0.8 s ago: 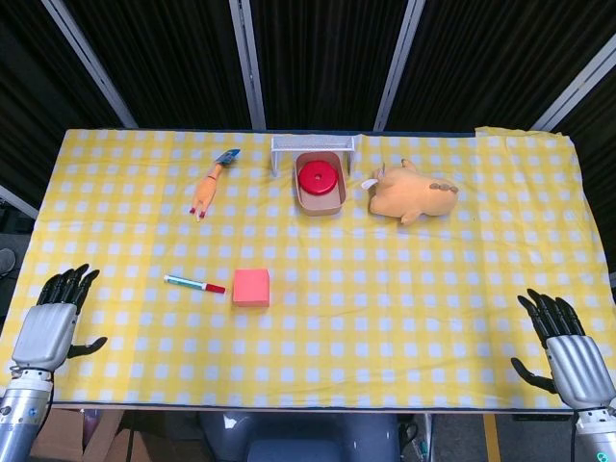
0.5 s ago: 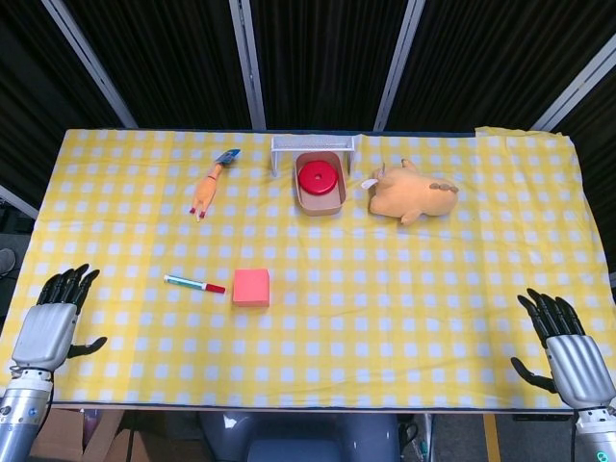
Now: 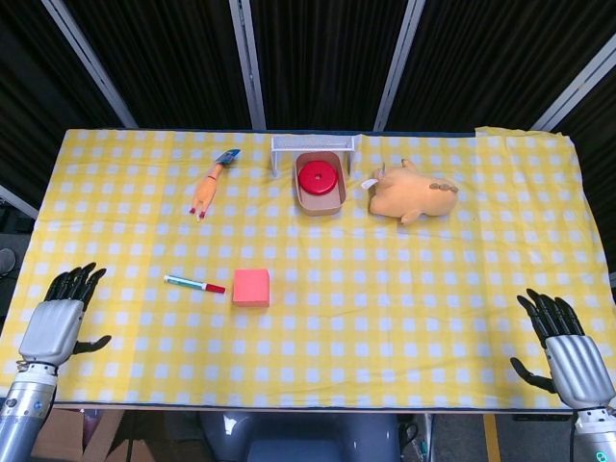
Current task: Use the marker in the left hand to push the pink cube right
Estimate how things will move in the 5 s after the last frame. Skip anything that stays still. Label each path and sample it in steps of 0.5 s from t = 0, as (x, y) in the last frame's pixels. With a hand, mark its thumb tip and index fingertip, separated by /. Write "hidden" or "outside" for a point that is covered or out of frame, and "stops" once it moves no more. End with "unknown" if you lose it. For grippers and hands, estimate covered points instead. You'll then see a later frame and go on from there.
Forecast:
marker with red cap: (194, 284) (194, 284) (194, 284) (194, 284) (195, 285) (194, 287) (193, 291) (209, 289) (239, 287) (250, 286) (263, 286)
pink cube: (251, 288) (251, 288) (251, 288) (251, 288) (251, 288) (251, 288) (251, 288) (257, 288) (285, 288) (295, 288) (309, 290)
left robot hand: (110, 337)/(105, 269) (138, 304)/(139, 268) (162, 290)/(164, 267) (178, 289)/(180, 272) (184, 289)/(185, 277) (186, 289)/(186, 281) (184, 295)/(183, 287) (200, 294)/(199, 285) (230, 291)/(229, 283) (240, 291)/(239, 282) (254, 291)/(253, 283)

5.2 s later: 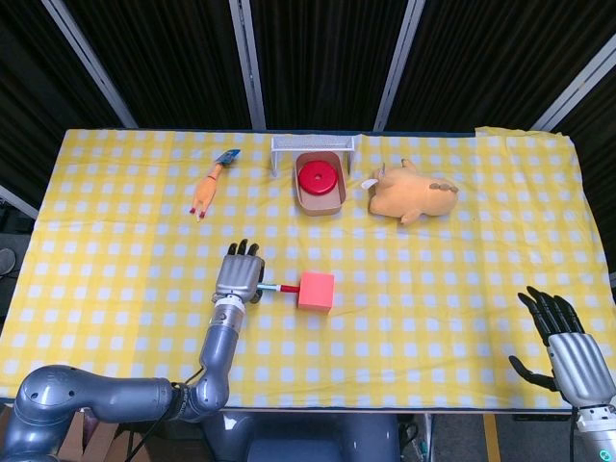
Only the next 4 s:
marker with red cap: (269, 287) (294, 292) (291, 292) (307, 293) (326, 298) (335, 302) (314, 297) (258, 289) (219, 292)
pink cube: (316, 292) (340, 297) (340, 297) (352, 299) (373, 306) (385, 310) (390, 312) stops
left robot hand: (260, 291)/(259, 283) (283, 295)/(284, 287) (280, 295)/(281, 287) (295, 296)/(295, 287) (316, 301)/(318, 292) (324, 304)/(326, 294) (303, 299)/(305, 290) (248, 293)/(249, 284) (210, 296)/(210, 285)

